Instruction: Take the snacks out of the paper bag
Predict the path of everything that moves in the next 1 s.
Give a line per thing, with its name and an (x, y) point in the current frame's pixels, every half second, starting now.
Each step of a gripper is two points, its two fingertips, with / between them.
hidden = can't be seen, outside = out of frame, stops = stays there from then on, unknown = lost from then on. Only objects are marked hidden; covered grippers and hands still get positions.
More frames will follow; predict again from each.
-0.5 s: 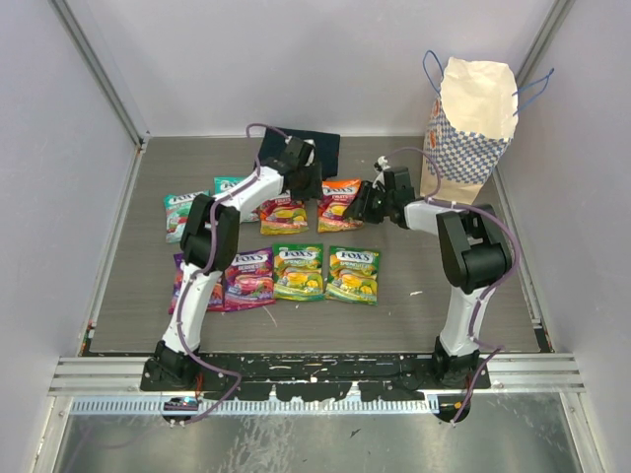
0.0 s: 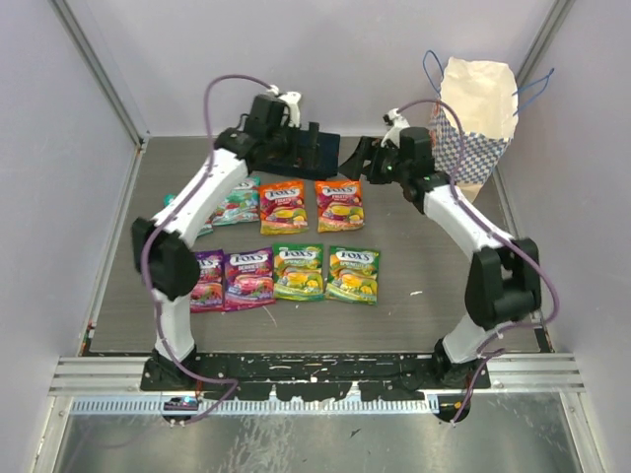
robot's left gripper: (287, 157)/(318, 161) (217, 194)/(251, 198) (208, 200)/(244, 204)
robot's right gripper: (339, 171)/(360, 172) (387, 180)/(419, 184) (385, 196)/(417, 200)

